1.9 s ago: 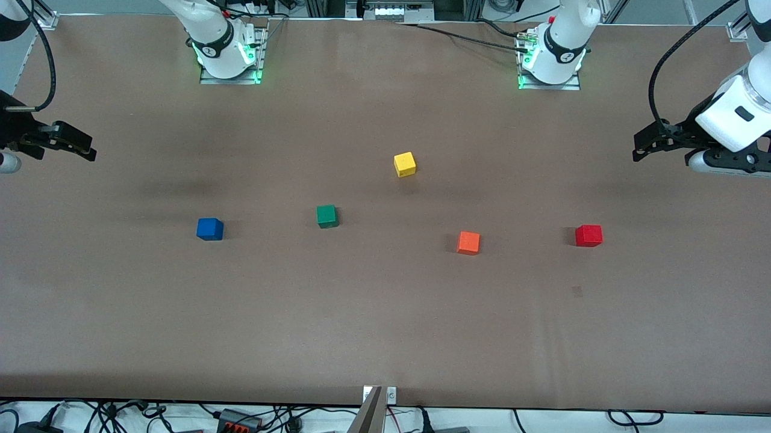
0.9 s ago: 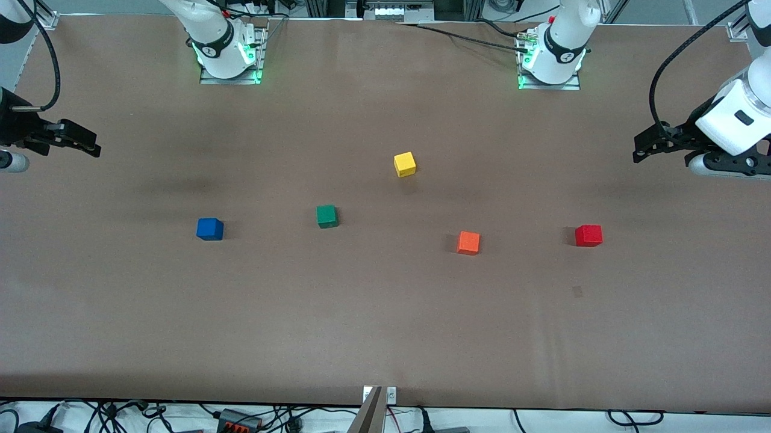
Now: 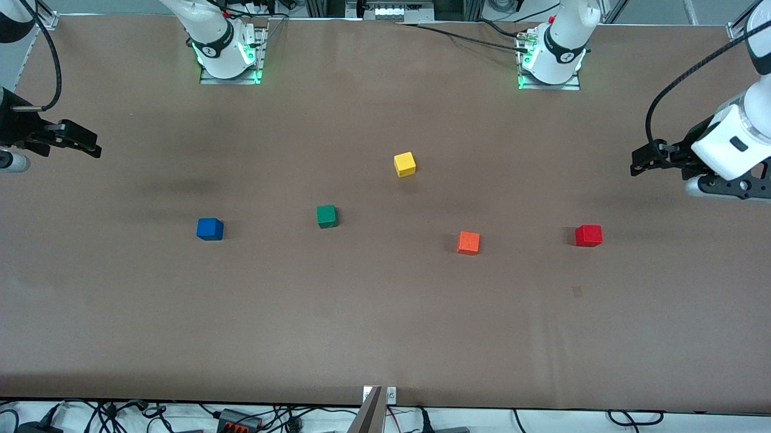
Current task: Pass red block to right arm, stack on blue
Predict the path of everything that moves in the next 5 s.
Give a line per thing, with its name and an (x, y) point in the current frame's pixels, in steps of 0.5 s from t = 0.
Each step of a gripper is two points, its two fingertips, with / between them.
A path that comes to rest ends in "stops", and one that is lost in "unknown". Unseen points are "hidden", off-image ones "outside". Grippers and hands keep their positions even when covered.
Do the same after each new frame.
red block: (588, 236) (588, 236) (588, 236) (588, 236) (588, 236) (588, 236) (595, 235) (578, 217) (548, 201) (462, 191) (384, 191)
robot's left gripper: (632, 172)/(680, 176) (617, 199)/(659, 201) (592, 230)/(629, 232) (578, 239)/(611, 241) (572, 237)/(600, 239) (576, 237)/(595, 238) (585, 238)/(605, 240) (574, 218)/(596, 223) (537, 192)/(556, 205) (452, 178)/(462, 202) (374, 179)/(380, 206)
robot's right gripper: (50, 152)/(97, 154) (49, 153)/(97, 154) (48, 153)/(96, 155) (48, 153)/(96, 155) (48, 154)/(96, 156) (50, 158)/(97, 159) (50, 158)/(97, 159) (51, 159)/(98, 160) (138, 178)/(171, 174) (221, 185)/(236, 182) (279, 185)/(280, 185)

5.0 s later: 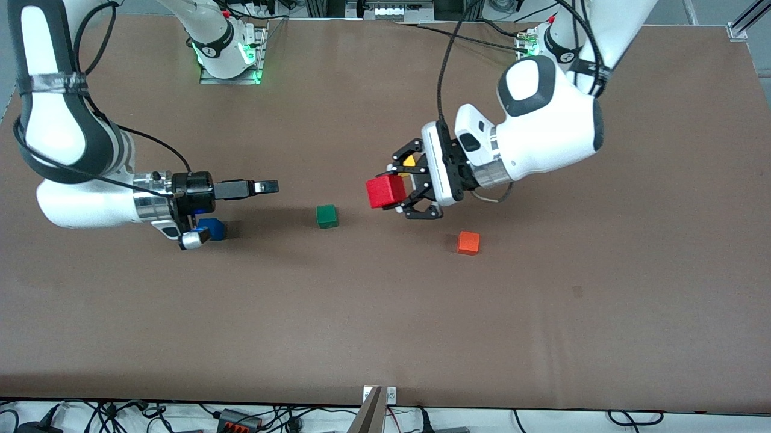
red block: (385, 191) (350, 179) (330, 172) (330, 172) (331, 174) (332, 175) (333, 175) (333, 174) (333, 174) (315, 182) (275, 201)
robot's left gripper: (376, 179)/(382, 206) (334, 170)/(340, 197) (322, 162)/(327, 188) (322, 162)/(327, 189) (323, 164)/(328, 191) (324, 166)/(329, 192) (323, 165)/(329, 192) (324, 162)/(331, 196) (337, 159)/(345, 206) (360, 160)/(364, 210) (405, 157)/(405, 205)
robot's right gripper: (278, 185)/(279, 185) (300, 189)/(287, 188) (313, 184)/(302, 180) (327, 176)/(317, 172) (334, 178)/(323, 177) (336, 173)/(327, 172) (336, 170)/(328, 168) (336, 168)/(326, 166) (335, 167)/(327, 165) (317, 177)/(315, 171) (266, 200)/(277, 194)

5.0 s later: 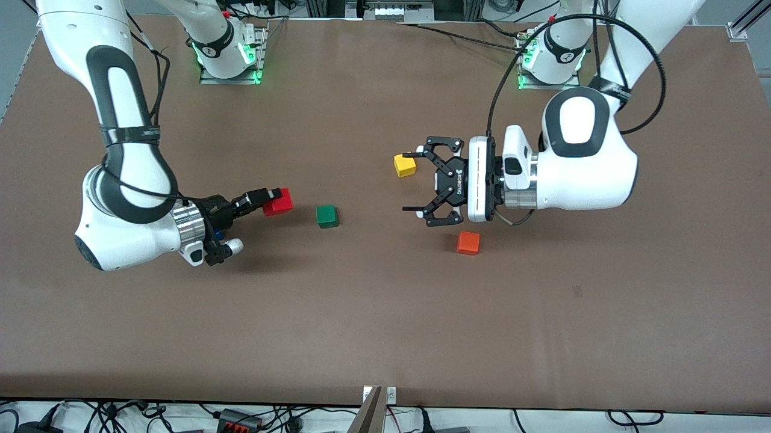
red block: (277, 201) (213, 220) (201, 221) (199, 220) (196, 219) (200, 221) stops
robot's left gripper: (404, 157)/(403, 206) (436, 157)/(440, 200) (474, 174)/(492, 208) (519, 174)/(552, 197) (564, 171)/(604, 192) (625, 190)/(675, 202) (650, 161)/(701, 166) (635, 162)/(683, 167) (631, 151)/(679, 156) (628, 147)/(676, 152) (621, 145)/(671, 152)
robot's right gripper: (268, 199)/(279, 192) (201, 218)/(219, 210) (188, 217)/(208, 213) (189, 213)/(209, 212) (185, 213)/(205, 214) (189, 215)/(208, 216) (189, 218)/(209, 218) (190, 218)/(210, 218) (186, 219)/(212, 218) (145, 219)/(184, 219) (103, 216)/(148, 218)

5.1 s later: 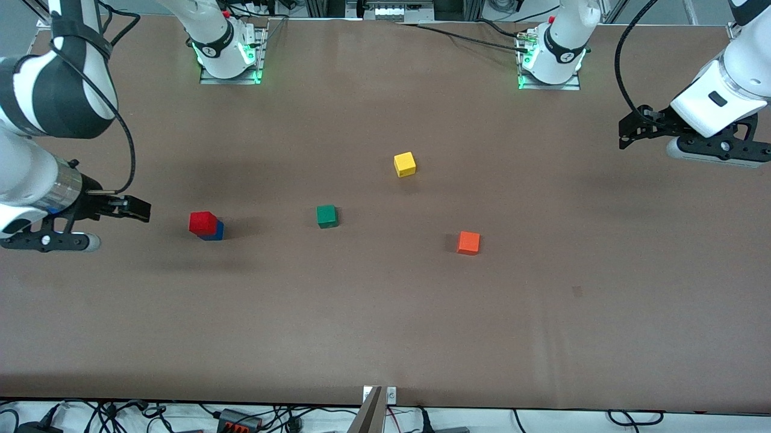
robot's left gripper: (622, 145)/(671, 152) (618, 150)/(667, 156) (607, 160)/(656, 165) (610, 161)/(659, 165) (632, 165)/(681, 166) (631, 165)/(680, 166) (628, 164)/(677, 166) (624, 163)/(672, 166) (621, 166)/(670, 168) stops
robot's right gripper: (101, 216)/(146, 218) (57, 209)/(103, 214) (17, 179)/(66, 184) (37, 167)/(84, 171) (42, 155)/(88, 158) (42, 155)/(88, 158) (42, 155)/(88, 158) (44, 156)/(91, 159) (43, 155)/(90, 157) (46, 151)/(92, 154) (50, 152)/(96, 154)

